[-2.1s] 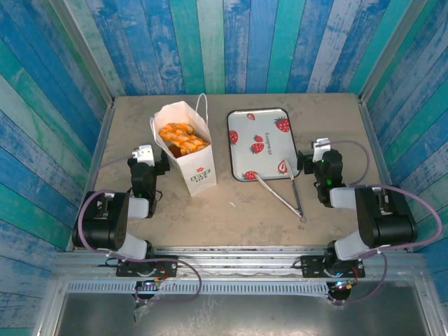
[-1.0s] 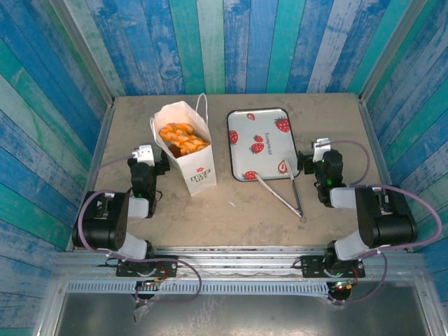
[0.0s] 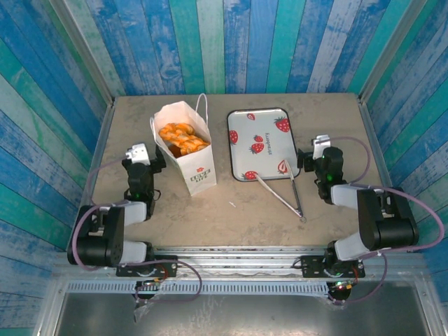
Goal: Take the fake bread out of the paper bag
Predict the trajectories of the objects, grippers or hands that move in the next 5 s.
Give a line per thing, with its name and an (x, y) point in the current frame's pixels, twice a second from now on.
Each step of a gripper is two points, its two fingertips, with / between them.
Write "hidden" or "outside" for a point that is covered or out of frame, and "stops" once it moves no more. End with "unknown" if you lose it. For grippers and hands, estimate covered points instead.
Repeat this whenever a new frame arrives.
white paper bag: (186, 148) (186, 148) (186, 148) (186, 148) (186, 148) (186, 148) (186, 148) (186, 148) (185, 145) (182, 139) (180, 126)
braided orange bread: (183, 139) (183, 139) (183, 139) (183, 139) (183, 139) (183, 139) (183, 139) (183, 139) (182, 136) (182, 129) (182, 118)
round orange bread: (184, 130) (184, 130) (184, 130) (184, 130) (184, 130) (184, 130) (184, 130) (184, 130) (187, 129) (188, 123) (186, 111)
robot's left gripper: (133, 151)/(156, 146) (114, 151)/(133, 136) (103, 153)/(120, 134) (111, 137)/(128, 120) (129, 135)/(148, 120) (146, 140)/(166, 127) (149, 145)/(166, 133) (152, 143)/(163, 135) (158, 134)/(159, 133) (158, 116)/(158, 116) (168, 98)/(168, 98)
robot's right gripper: (300, 150)/(324, 147) (312, 133)/(338, 134) (306, 136)/(333, 139) (302, 140)/(329, 143) (304, 141)/(331, 144) (301, 142)/(328, 144) (300, 143)/(327, 146) (299, 143)/(325, 146) (298, 143)/(325, 146) (297, 144)/(323, 147) (292, 148)/(318, 151)

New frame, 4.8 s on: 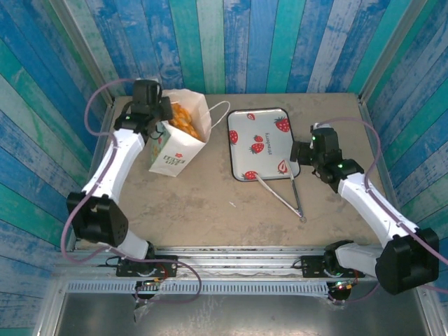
white paper bag: (179, 132) (183, 115) (195, 117) (200, 120) (198, 121) (198, 122) (199, 124) (199, 126) (199, 127) (200, 129) (201, 132)
braided orange bread: (181, 121) (186, 113) (199, 118) (207, 123) (206, 124) (207, 126) (206, 127) (206, 128) (206, 129) (206, 129) (207, 132)
round orange bread: (183, 115) (194, 102) (208, 107) (216, 111) hidden hidden hidden (214, 115) (214, 116) (214, 118) (216, 122)
white-tipped metal tongs: (286, 192) (286, 192) (286, 192) (286, 192) (286, 192) (284, 192) (279, 190) (275, 188) (275, 188) (276, 188) (275, 170)
robot's left gripper: (162, 104)/(162, 104) (175, 85)/(175, 85) (198, 86)/(198, 86) (207, 96)/(207, 96) (208, 99)/(208, 99) (209, 100)/(209, 100) (208, 101)/(208, 101) (207, 101)/(207, 101) (206, 101)/(206, 101) (206, 103)/(206, 103) (206, 105)/(206, 105)
robot's right gripper: (294, 146)/(320, 149) (290, 151)/(315, 154) (295, 166)/(319, 173) (290, 185)/(311, 193) (285, 196)/(305, 203) (276, 202)/(297, 207) (262, 204)/(286, 205) (267, 204)/(291, 205) (268, 201)/(288, 202) (274, 201)/(282, 201) (272, 182)/(278, 182)

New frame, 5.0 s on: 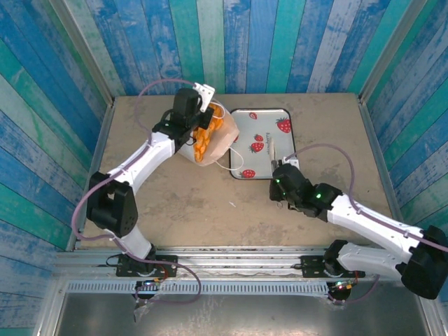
braided orange bread: (207, 132) (208, 133) (209, 134) (210, 134) (210, 134) (211, 134) (211, 134) (211, 133) (213, 135) (225, 135) (240, 130)
white-tipped metal tongs: (275, 170) (256, 164) (236, 163) (236, 154) (235, 151) (232, 150) (231, 148) (232, 147) (233, 152) (244, 156) (257, 154)
robot's right gripper: (272, 183)/(278, 183) (256, 176)/(262, 175) (239, 173)/(244, 172) (240, 161)/(247, 161) (238, 160)/(245, 161) (235, 159)/(241, 160) (232, 156)/(238, 157) (235, 155)/(240, 156) (237, 162)/(242, 163) (247, 167)/(252, 168) (259, 166)/(264, 167)

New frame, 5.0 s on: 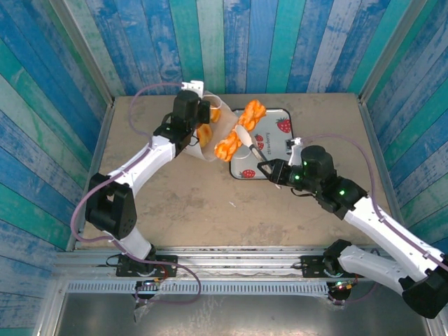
white paper bag: (198, 127) (190, 132) (190, 135) (191, 137) stops
braided orange bread: (240, 130) (270, 122) (271, 124) (264, 128) (259, 127) (258, 125) stops
orange bread slice: (204, 132) (196, 138) (195, 141) stops
round orange bread: (213, 115) hidden hidden (206, 125) stops
white-tipped metal tongs: (257, 154) (280, 146) (279, 145) (272, 146) (268, 143) (266, 142) (266, 141) (266, 141) (263, 146) (258, 152) (256, 145)
robot's left gripper: (201, 100)/(201, 100) (198, 107)/(198, 107) (196, 111)/(196, 111) (199, 113)/(199, 113) stops
robot's right gripper: (259, 165)/(264, 167) (280, 154)/(285, 157) (278, 151)/(282, 157) (267, 149)/(270, 154) (261, 143)/(264, 148) (259, 138)/(261, 144) (257, 133)/(261, 142) (261, 140)/(264, 147) (251, 147)/(254, 150) (247, 156)/(251, 158) (248, 149)/(252, 151)

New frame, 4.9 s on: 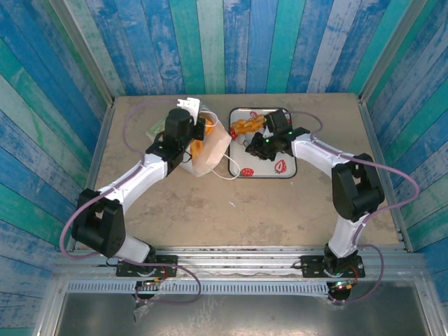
white-tipped metal tongs: (255, 146) (256, 143) (257, 141) (261, 145) (252, 162) (232, 170) (219, 166) (214, 166) (218, 165) (217, 163) (213, 163)
robot's right gripper: (247, 150)/(251, 153) (248, 141)/(251, 144) (247, 143)/(250, 145) (258, 145)/(262, 147) (256, 167)/(260, 168) (232, 178)/(238, 179) (221, 173)/(229, 175) (214, 170)/(220, 171) (217, 173)/(223, 174) (227, 167)/(233, 168) (210, 171)/(215, 171)

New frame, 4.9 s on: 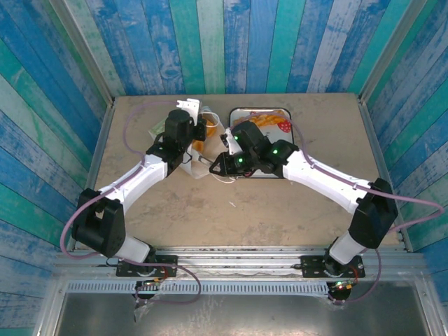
orange bread slice: (198, 145) (199, 146) (199, 146) (200, 146) (200, 146) (200, 146) (201, 146) (204, 147) (209, 143) (218, 139) (240, 134)
white-tipped metal tongs: (211, 164) (220, 160) (229, 156) (223, 157) (217, 158) (214, 160) (217, 163) (222, 163) (230, 160) (241, 158) (263, 156)
robot's right gripper: (211, 170)/(216, 170) (211, 170)/(216, 170) (228, 162)/(234, 163) (224, 168)/(234, 168) (215, 168)/(225, 168) (211, 167)/(221, 167) (217, 171)/(227, 170) (222, 169)/(227, 169) (230, 167)/(236, 167) (241, 169)/(246, 169) (269, 166)/(274, 167)

